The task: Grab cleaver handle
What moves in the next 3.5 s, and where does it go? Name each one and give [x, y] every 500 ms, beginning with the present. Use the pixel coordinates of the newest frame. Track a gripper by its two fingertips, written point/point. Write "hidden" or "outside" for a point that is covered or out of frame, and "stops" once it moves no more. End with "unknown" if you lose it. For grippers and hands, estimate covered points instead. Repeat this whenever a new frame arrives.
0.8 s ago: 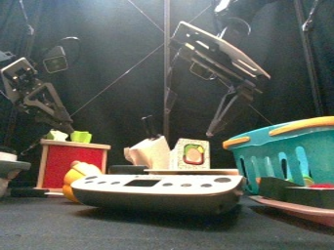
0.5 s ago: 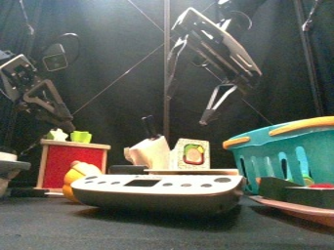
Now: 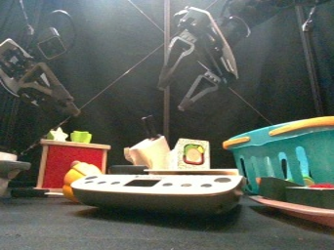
left gripper: [79, 112]/[75, 115] [83, 94]/[86, 110] [97, 111]/[101, 122] [111, 128]/[115, 134] [124, 145]/[129, 146] [124, 155]/[130, 154] [124, 166]/[130, 162] [123, 176]/[130, 170]
right gripper: [161, 88]/[181, 109] [180, 68]/[193, 80] [185, 72]/[194, 84] [190, 76]/[196, 88] [196, 79]/[198, 92] [196, 82]/[198, 95] [196, 85]/[199, 97] [196, 87]/[200, 100]

